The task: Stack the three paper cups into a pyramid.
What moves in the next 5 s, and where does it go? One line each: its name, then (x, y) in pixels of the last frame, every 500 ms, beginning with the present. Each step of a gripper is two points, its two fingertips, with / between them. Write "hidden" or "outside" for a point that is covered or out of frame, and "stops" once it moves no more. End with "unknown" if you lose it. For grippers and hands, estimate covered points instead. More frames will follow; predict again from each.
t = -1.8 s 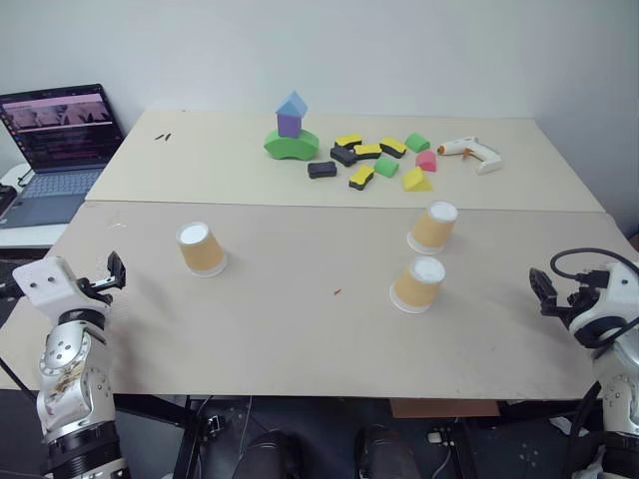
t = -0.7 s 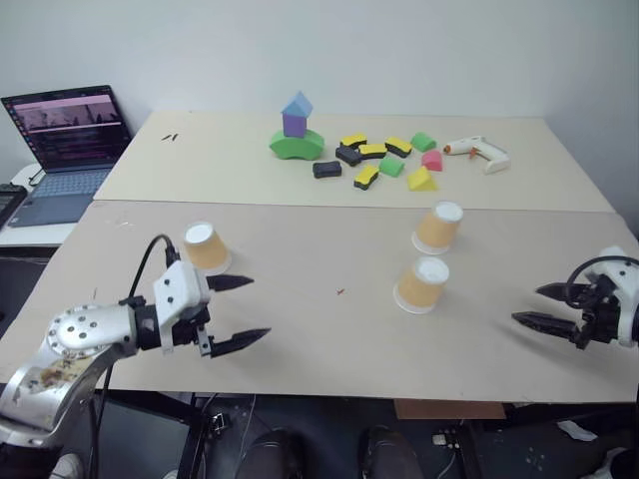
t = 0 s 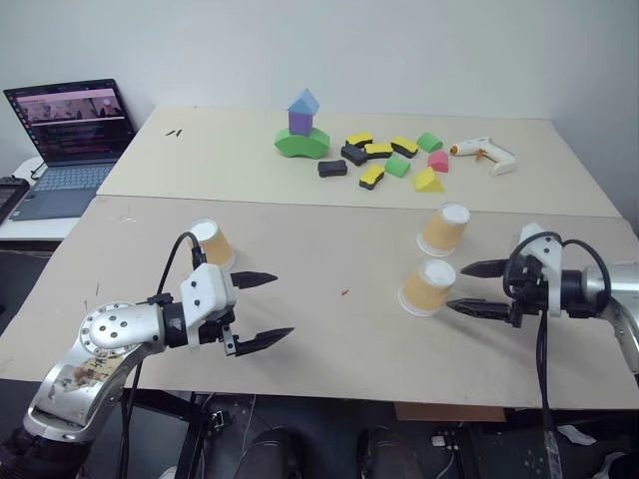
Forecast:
tan paper cup: (427, 288) (426, 288) (424, 287) (356, 277) (316, 266) (313, 263) stops
tan paper cup: (443, 230) (443, 230) (443, 230) hidden hidden hidden (442, 230) (434, 223) (434, 218) (430, 217) (418, 223)
left gripper: (279, 277)/(295, 328) (280, 277)/(296, 327) (281, 276)/(298, 326) (283, 275)/(300, 325) (283, 274)/(300, 324) (280, 274)/(298, 322) (278, 271)/(299, 319) (277, 260)/(299, 304) stops
right gripper: (445, 303)/(459, 271) (432, 293)/(445, 263) (419, 282)/(430, 255) (349, 274)/(353, 246) (307, 266)/(307, 237) (349, 258)/(357, 230) (418, 277)/(446, 258) (435, 218)/(467, 203) (431, 209)/(463, 197) (422, 200)/(452, 192) (408, 207)/(431, 194)

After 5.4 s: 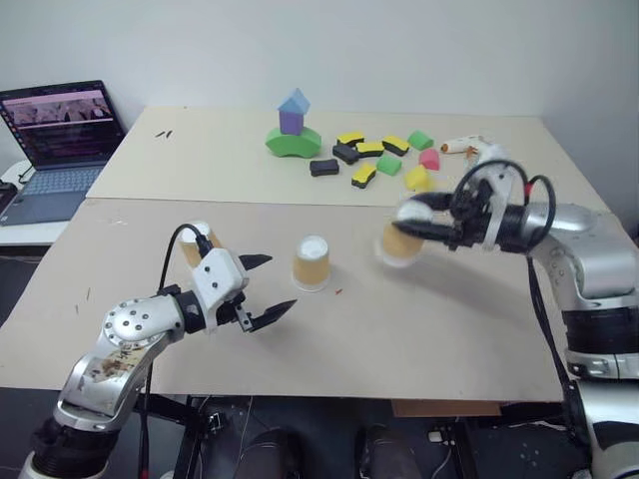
tan paper cup: (312, 263) (311, 263) (304, 261) (298, 259) (300, 259) (302, 259) (304, 258) (304, 258) (307, 258) (310, 256) (302, 258)
tan paper cup: (404, 234) (361, 283) (343, 267) (339, 265) (341, 265) (343, 265) (345, 265) (345, 265) (349, 265) (352, 264) (345, 266)
tan paper cup: (203, 247) (205, 246) (205, 246) (205, 246) (207, 246) (209, 245) (212, 244) (214, 244) (224, 231) (238, 211) (316, 163)
left gripper: (273, 257)/(298, 299) (270, 256)/(296, 298) (266, 256)/(293, 298) (260, 255)/(289, 294) (231, 257)/(269, 279) (203, 258)/(249, 265) (187, 253)/(237, 250) (189, 236)/(234, 233) (198, 215)/(239, 214) (211, 189)/(248, 193) (312, 121)/(329, 149)
right gripper: (391, 224)/(409, 199) (348, 279)/(352, 251) (329, 264)/(334, 238) (328, 263)/(335, 232) (348, 254)/(361, 225) (369, 246)/(387, 218) (383, 239)/(404, 212) (387, 236)/(408, 209) (390, 233)/(413, 207) (392, 230)/(418, 205) (394, 235)/(422, 212)

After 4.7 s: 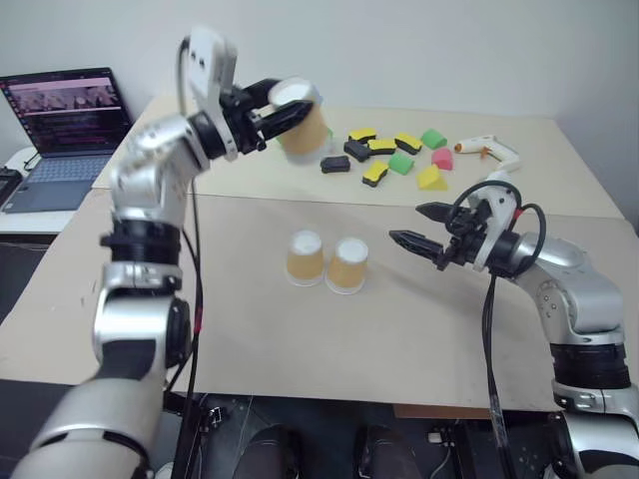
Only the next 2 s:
tan paper cup: (302, 121) (326, 192) (326, 219) (321, 225) (318, 225)
left gripper: (283, 82)/(313, 103) (332, 148)/(339, 180) (337, 183)/(341, 214) (344, 184)/(344, 222) (345, 108)/(351, 149)
right gripper: (388, 233)/(414, 208) (398, 237)/(427, 216) (405, 237)/(435, 216) stops

